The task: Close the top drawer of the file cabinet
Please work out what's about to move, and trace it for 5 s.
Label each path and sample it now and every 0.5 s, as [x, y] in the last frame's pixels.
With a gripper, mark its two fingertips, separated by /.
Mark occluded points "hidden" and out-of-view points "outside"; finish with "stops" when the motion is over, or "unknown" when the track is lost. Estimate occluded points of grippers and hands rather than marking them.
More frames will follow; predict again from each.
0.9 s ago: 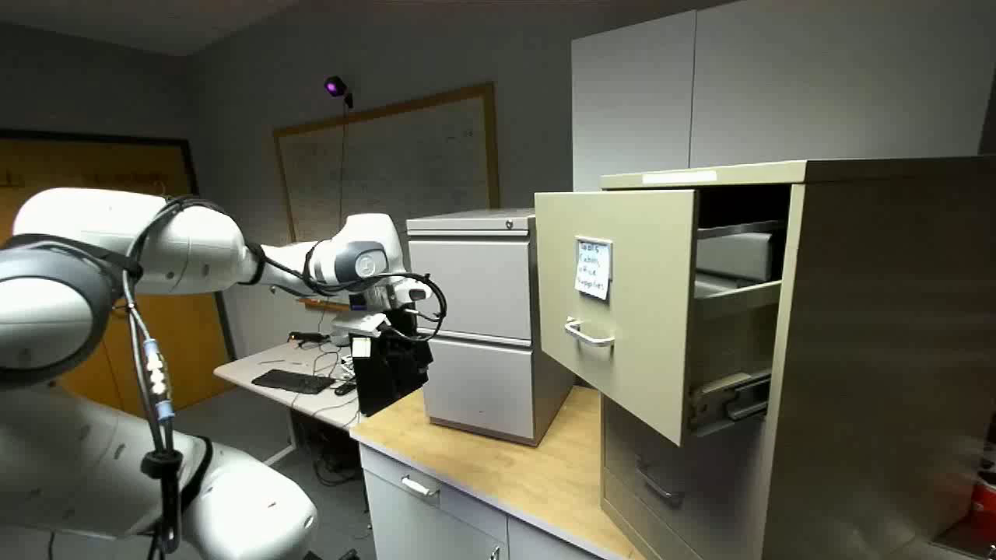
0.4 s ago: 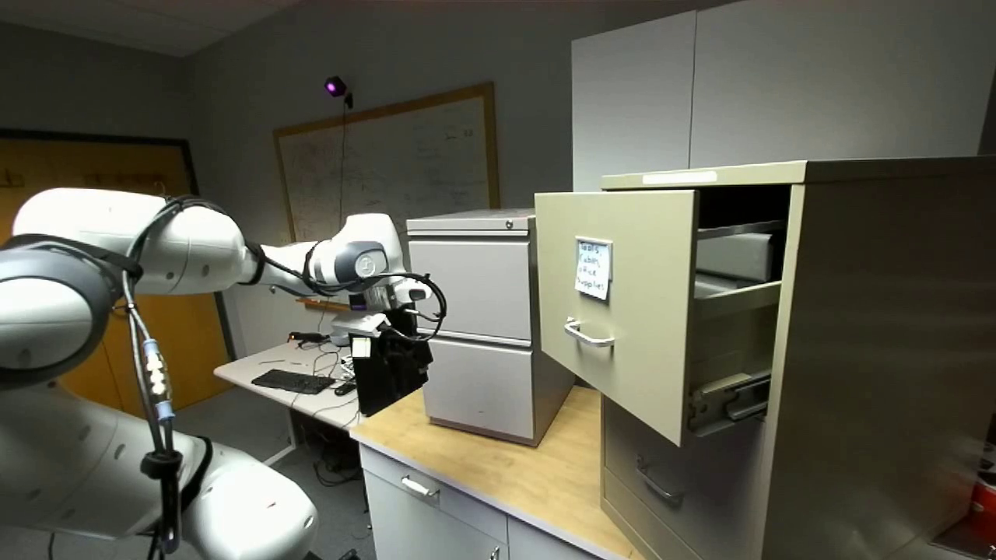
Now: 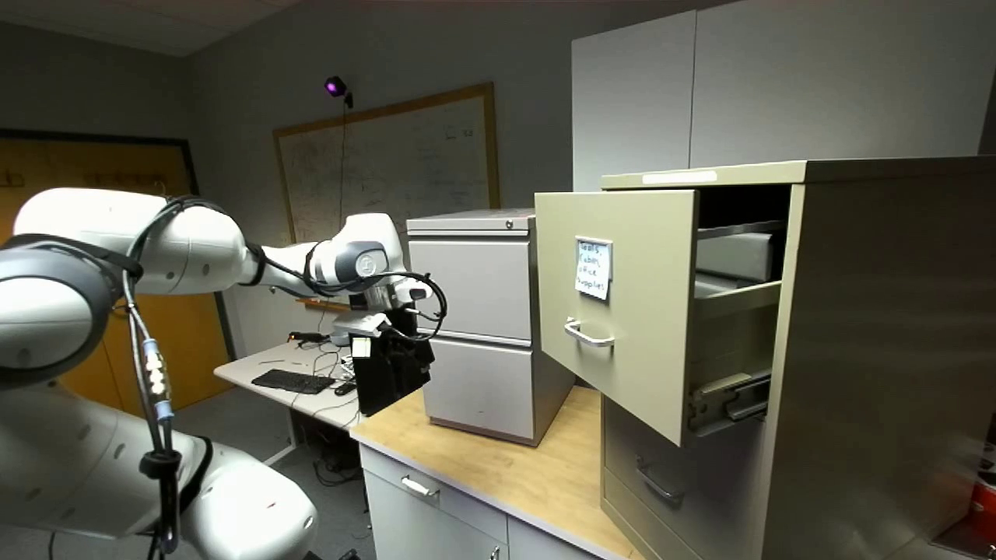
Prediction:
beige file drawer with label: [647, 302] [647, 302] [647, 302] [647, 302] [647, 302] [647, 302] [649, 302] [661, 298] [674, 294] [682, 291] [689, 287]
gripper: [425, 380]/[399, 373] [445, 358]/[426, 353] [464, 329]/[459, 327] [482, 313]/[482, 313] [521, 311]/[521, 311] [544, 298]/[544, 297] [552, 286]/[552, 286] [568, 283]/[567, 283] [587, 283]/[587, 283] [597, 283]/[597, 283] [606, 282]/[606, 282]

